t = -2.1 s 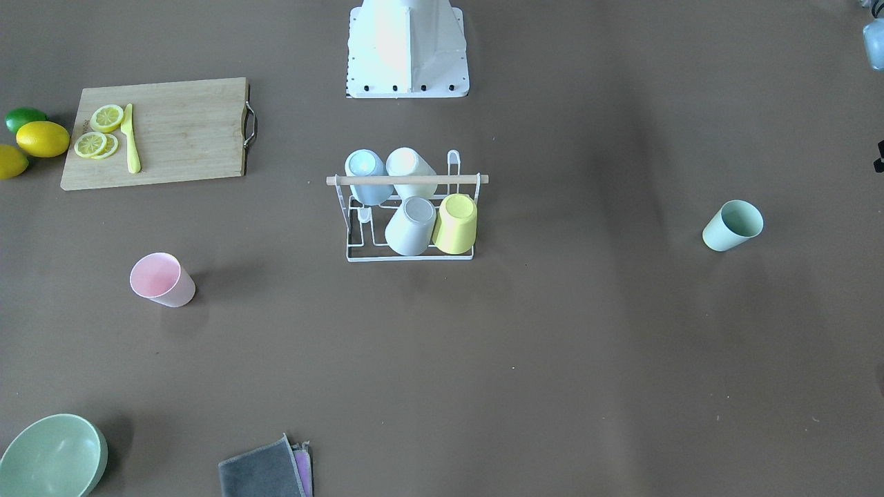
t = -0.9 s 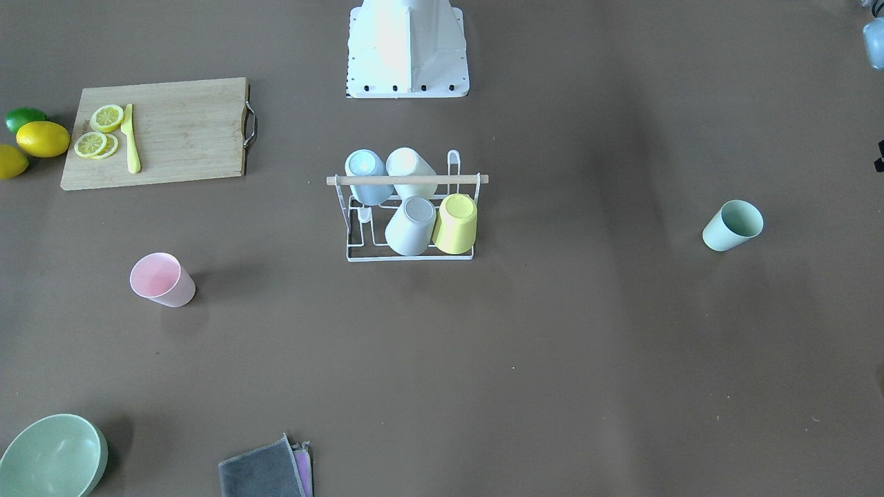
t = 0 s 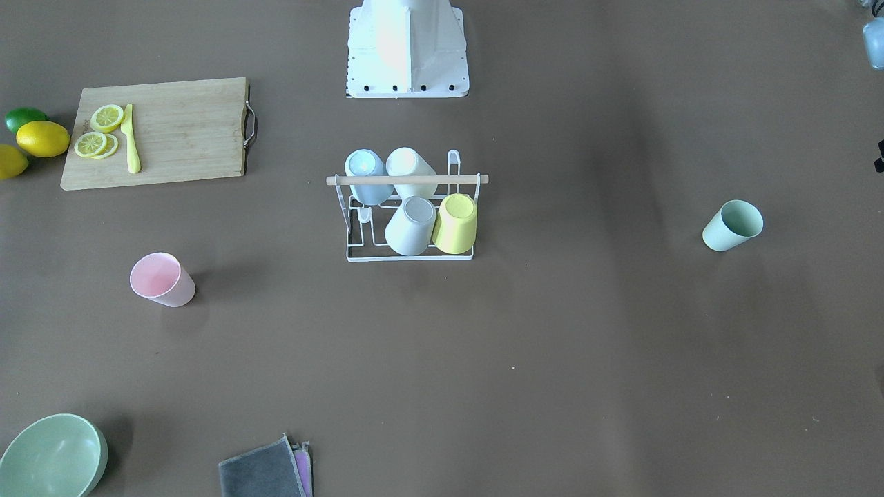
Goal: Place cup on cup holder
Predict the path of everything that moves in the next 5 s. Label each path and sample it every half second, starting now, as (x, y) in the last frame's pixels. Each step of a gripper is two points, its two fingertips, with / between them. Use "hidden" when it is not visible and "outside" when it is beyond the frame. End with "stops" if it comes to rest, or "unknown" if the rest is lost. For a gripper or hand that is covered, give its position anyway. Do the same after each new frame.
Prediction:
robot's left gripper: outside/(880, 168) outside/(880, 168) outside/(880, 169) outside/(880, 169) outside/(880, 168) outside/(880, 168) outside/(880, 167) outside/(880, 167) outside/(879, 173) outside/(879, 207) outside/(839, 236)
robot's right gripper: outside outside outside outside (10, 226)/outside (81, 237)/(13, 258) (129, 273)/(64, 299) (175, 279)/(115, 312) (202, 267)/(153, 305) (195, 262)/(159, 306) (194, 261)/(167, 309)

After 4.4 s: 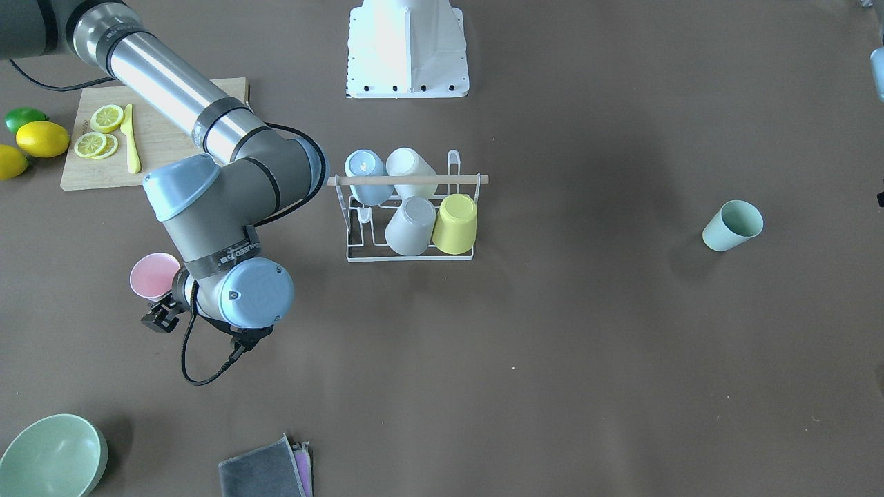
robot's left gripper: outside/(882, 202) outside/(843, 231) (866, 258)/(812, 262) (811, 263)/(762, 266) (781, 265)/(733, 267) (766, 261)/(719, 262) (747, 253)/(702, 254) (749, 243)/(704, 241) (750, 239)/(705, 236) (743, 238)/(699, 235) (741, 234)/(697, 232)
robot's right gripper: (197, 262)/(159, 305) (193, 262)/(165, 309) (199, 257)/(177, 302) (195, 253)/(175, 299) (186, 255)/(165, 303) (177, 258)/(153, 306) (182, 255)/(159, 303) (183, 252)/(161, 300) (181, 253)/(159, 300) (171, 248)/(149, 295) (169, 247)/(147, 294)

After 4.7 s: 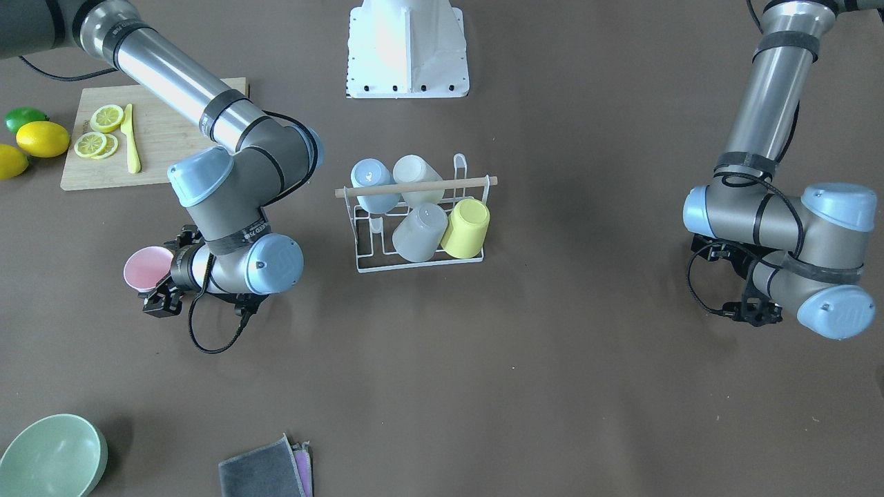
mint green cup: hidden hidden hidden hidden hidden (798, 175) (779, 182) (756, 190) (733, 197) (650, 188) (582, 175)
robot's left gripper: (741, 237)/(697, 234) (739, 232)/(696, 229) (730, 226)/(698, 224) (748, 209)/(713, 204) (774, 210)/(735, 204) (815, 201)/(767, 193) (827, 191)/(773, 181) (801, 208)/(747, 193) (749, 231)/(697, 211) (653, 231)/(609, 202) (572, 211)/(535, 176)
robot's right gripper: (169, 247)/(147, 294) (170, 247)/(148, 294) (176, 249)/(154, 295) (180, 252)/(159, 300) (182, 258)/(161, 306) (179, 261)/(158, 309) (177, 261)/(156, 308) (176, 260)/(154, 307) (173, 259)/(152, 306) stops

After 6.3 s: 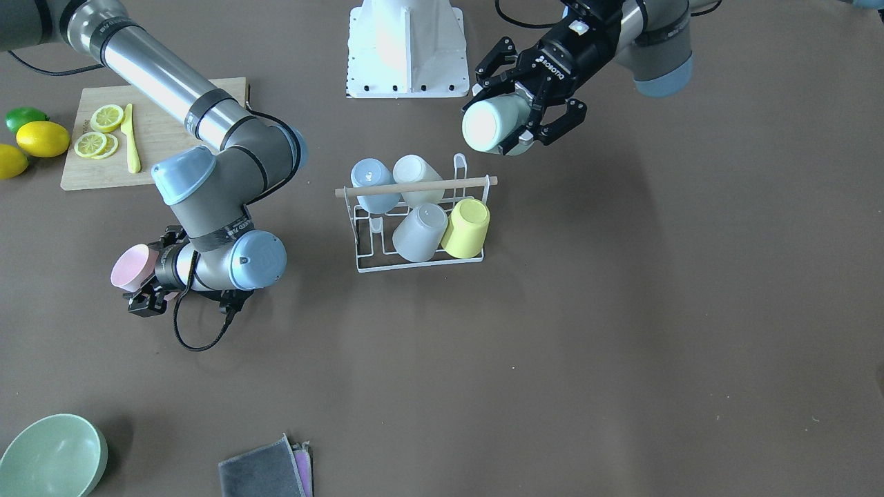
pink cup: (144, 271) (143, 270) (142, 269) (134, 274) (120, 281) (106, 287) (91, 294) (119, 297) (149, 301) (181, 306) (208, 300)
mint green cup: (497, 124) (485, 117) (474, 110) (464, 116) (458, 122) (452, 127) (446, 133) (445, 140) (445, 146) stops
robot's left gripper: (497, 153)/(463, 121) (475, 121)/(441, 96) (474, 129)/(442, 109) (465, 136)/(434, 116) (455, 143)/(424, 123) (448, 150)/(418, 130) (446, 153)/(416, 133) (443, 163)/(414, 144) (444, 167)/(414, 148) stops
robot's right gripper: (153, 249)/(131, 295) (150, 247)/(128, 292) (146, 250)/(127, 289) (137, 255)/(119, 290) (116, 261)/(92, 297) (105, 258)/(72, 294) (100, 264)/(61, 300) (124, 266)/(89, 303) (164, 284)/(139, 323) (198, 295)/(173, 334) (233, 293)/(201, 333)

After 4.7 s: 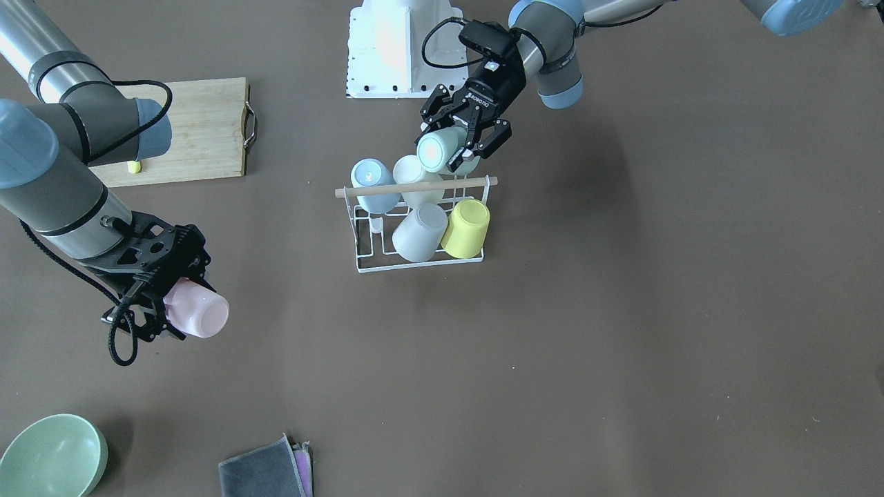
pink cup: (195, 308) (218, 293) (258, 254) (302, 211) (337, 198) (363, 208) (369, 214) (373, 218) (377, 222) (377, 227) (376, 231)
mint green cup: (447, 150) (449, 150) (453, 159) (457, 168) stops
robot's left gripper: (446, 171)/(416, 152) (448, 170)/(418, 151) (451, 171)/(422, 152) (459, 172)/(424, 149) (471, 175)/(430, 147) (479, 171)/(433, 143) (533, 198)/(474, 178) (620, 246)/(555, 236) (672, 293)/(608, 280) (758, 316)/(690, 296) (812, 300)/(742, 282)
robot's right gripper: (212, 296)/(184, 336) (248, 287)/(214, 327) (306, 242)/(276, 284) (349, 205)/(321, 245) (373, 182)/(351, 222) (395, 202)/(377, 240) (398, 207)/(381, 245) (404, 214)/(388, 252) (406, 215)/(390, 253) (404, 208)/(384, 256) (401, 208)/(381, 258)

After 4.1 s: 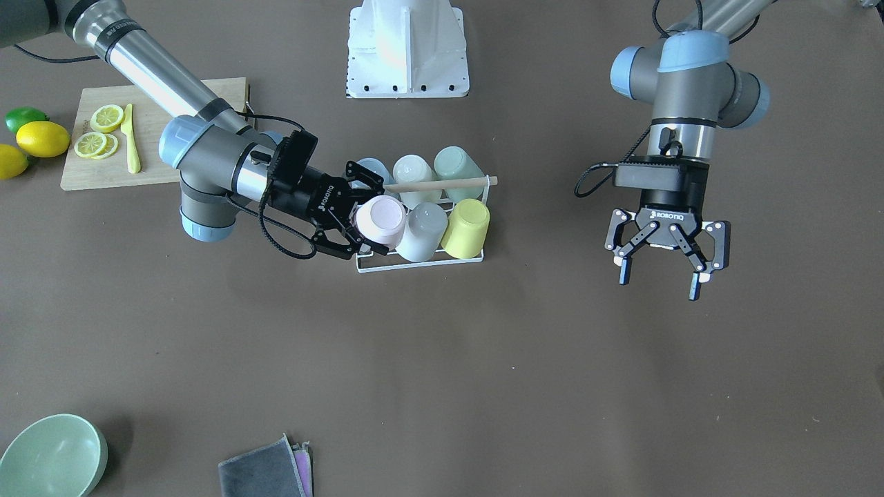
robot's left gripper: (691, 303)/(627, 288) (779, 313)/(711, 292) (825, 295)/(754, 279) (872, 273)/(799, 262) outside/(826, 232) outside/(871, 193) outside/(879, 186) outside outside outside outside
robot's right gripper: (406, 215)/(391, 252) (403, 207)/(383, 257) (399, 209)/(380, 259) (381, 226)/(360, 282) (357, 237)/(330, 300) (298, 252)/(262, 312) (186, 265)/(139, 312) (98, 255)/(43, 289) (25, 247)/outside outside outside

